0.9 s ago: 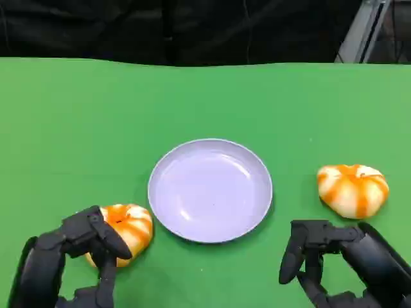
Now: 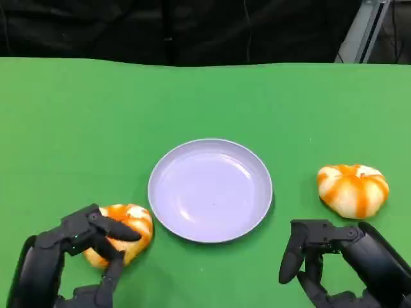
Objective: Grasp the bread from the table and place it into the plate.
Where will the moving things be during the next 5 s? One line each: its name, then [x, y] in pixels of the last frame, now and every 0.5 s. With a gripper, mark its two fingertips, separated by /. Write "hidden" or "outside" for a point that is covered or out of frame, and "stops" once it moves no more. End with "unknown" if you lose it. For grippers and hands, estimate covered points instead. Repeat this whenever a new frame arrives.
orange-striped bread roll: [118, 235] [118, 235] [118, 235] [116, 227] [109, 214] [152, 195] [195, 177] [214, 189] [214, 210] stops
left gripper: [122, 252]/[139, 237] [126, 263]/[139, 222] [130, 274]/[139, 206] [126, 253]/[135, 209] [121, 240]/[127, 205] [159, 223]/[170, 184] [198, 206]/[212, 162] [216, 207]/[230, 153] [210, 214]/[220, 151] [177, 224]/[188, 174] [122, 242]/[147, 228]

